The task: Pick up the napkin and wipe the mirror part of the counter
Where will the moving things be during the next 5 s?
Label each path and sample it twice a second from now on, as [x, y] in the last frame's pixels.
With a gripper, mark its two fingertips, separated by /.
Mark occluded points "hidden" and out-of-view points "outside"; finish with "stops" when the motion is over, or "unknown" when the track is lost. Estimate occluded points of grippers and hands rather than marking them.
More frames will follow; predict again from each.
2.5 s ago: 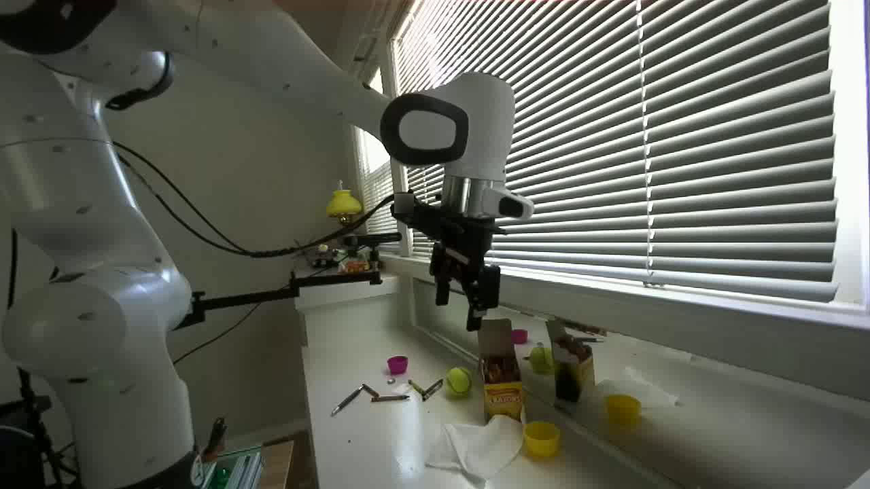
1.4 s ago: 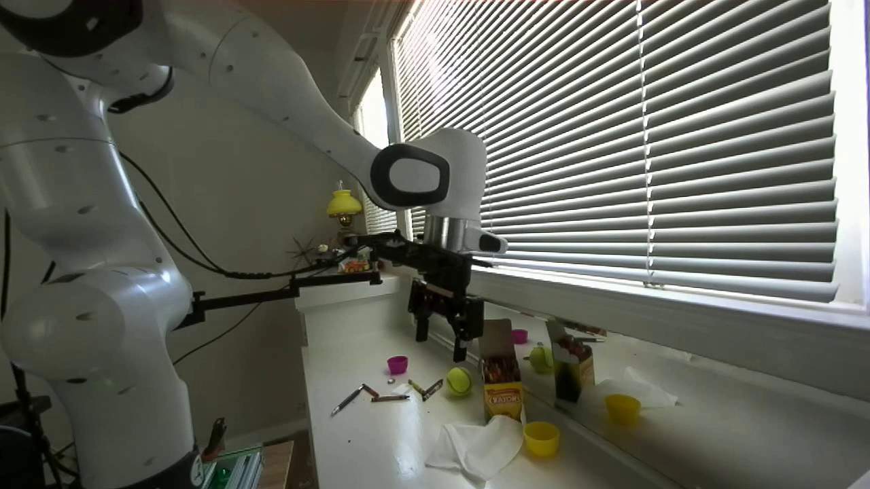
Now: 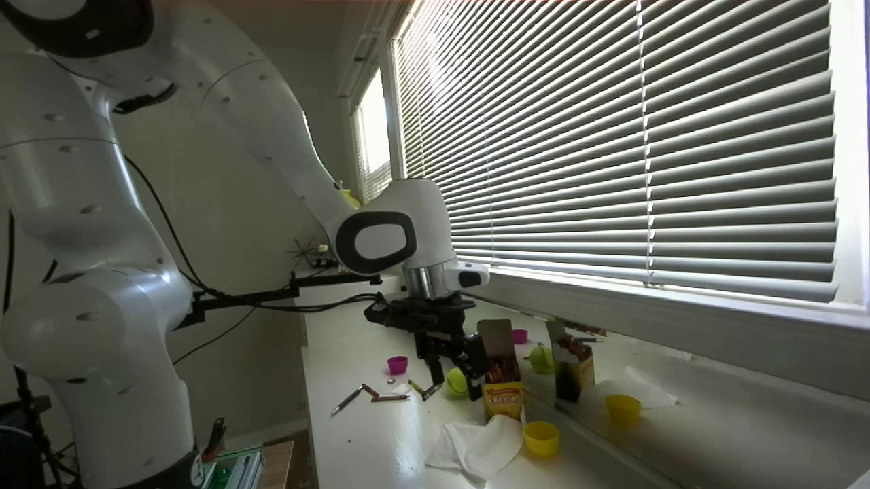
white paper napkin: [477, 447] [477, 447] [477, 447] [477, 447] [477, 447] [477, 447] [476, 447] [468, 430] [495, 425] [548, 415] [579, 410]
gripper: [476, 397]/[441, 384] [471, 407]/[437, 391] [480, 415]/[445, 400] [483, 425]/[448, 412] [487, 426]/[451, 416] [497, 440]/[468, 429] [489, 439]/[481, 435] [481, 417]/[480, 417] [505, 414]/[505, 414] [549, 402]/[548, 402] [593, 387]/[592, 387]

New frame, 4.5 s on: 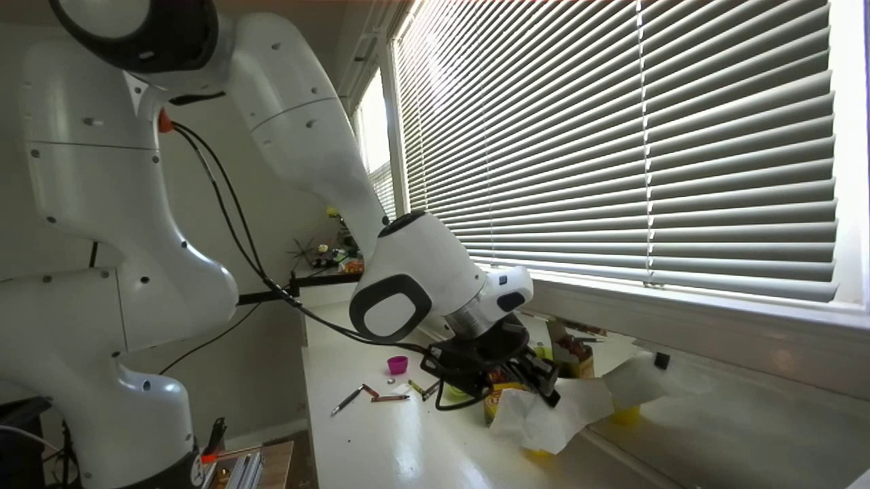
white paper napkin: [552, 414] [581, 410] [597, 405] [604, 407] [607, 413] [610, 444] [616, 456] [619, 433] [620, 400] [617, 404] [613, 431]
gripper: [552, 401]/[551, 401] [595, 387]/[594, 387] [610, 376]/[609, 376] [622, 382]/[622, 382] [624, 386]/[624, 386] [626, 426]/[625, 426] [629, 430]/[629, 430] [673, 408]/[672, 408] [655, 366]/[655, 366] [623, 368]/[623, 367] [602, 415]/[601, 415]

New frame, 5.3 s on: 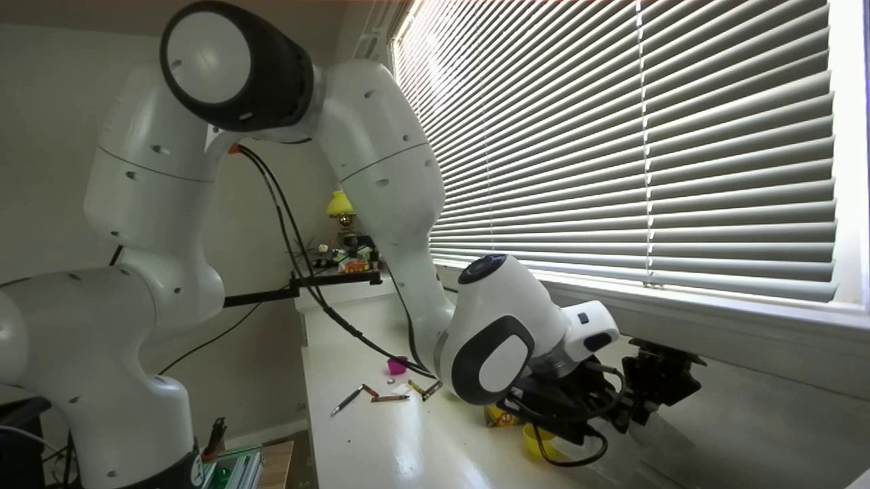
white paper napkin: [610, 446] [618, 430] [609, 402] [597, 390] [589, 402] [581, 413] [549, 416] [523, 415] [495, 413] [463, 412] [452, 414]
gripper: [621, 427]/[620, 427] [639, 418]/[639, 418] [620, 372]/[619, 372] [611, 363]/[611, 363] [607, 372]/[606, 372] [596, 390]/[595, 390] [564, 408]/[563, 407] [540, 402]/[540, 402] [508, 396]/[507, 396] [473, 400]/[472, 399] [459, 402]/[459, 402]

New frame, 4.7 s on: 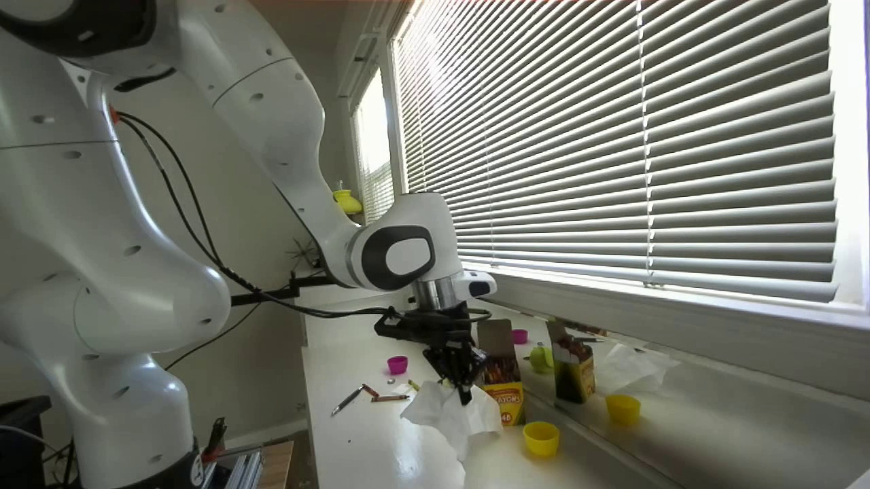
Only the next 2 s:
white paper napkin: [453, 413] [451, 414] [449, 422] [444, 438] [430, 447]
gripper: [466, 401]/[466, 401] [459, 401]/[458, 401] [459, 410]/[458, 409] [459, 422]/[450, 419] [460, 417]/[430, 407]

